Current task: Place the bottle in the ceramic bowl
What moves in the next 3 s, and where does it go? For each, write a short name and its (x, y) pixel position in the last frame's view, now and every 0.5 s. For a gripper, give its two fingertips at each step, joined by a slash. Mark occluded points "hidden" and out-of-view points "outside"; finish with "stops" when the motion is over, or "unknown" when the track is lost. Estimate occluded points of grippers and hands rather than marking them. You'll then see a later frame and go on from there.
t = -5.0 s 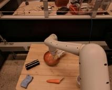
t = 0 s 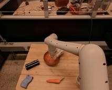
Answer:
clear plastic bottle: (58, 54) (56, 56) (55, 56) (54, 57) stops
robot's right gripper: (53, 58)/(52, 57) (51, 60)/(50, 59) (49, 62)/(48, 61) (49, 63)/(46, 61) (49, 62)/(47, 61) (51, 63)/(46, 60) (52, 63)/(45, 59)

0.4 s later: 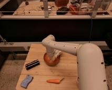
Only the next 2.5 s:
clear plastic bottle: (56, 56) (55, 56) (54, 57) stops
robot's right gripper: (52, 59)/(51, 59) (50, 61)/(49, 60) (48, 63)/(46, 62) (49, 62)/(47, 61) (50, 63)/(46, 60) (52, 63)/(45, 59)

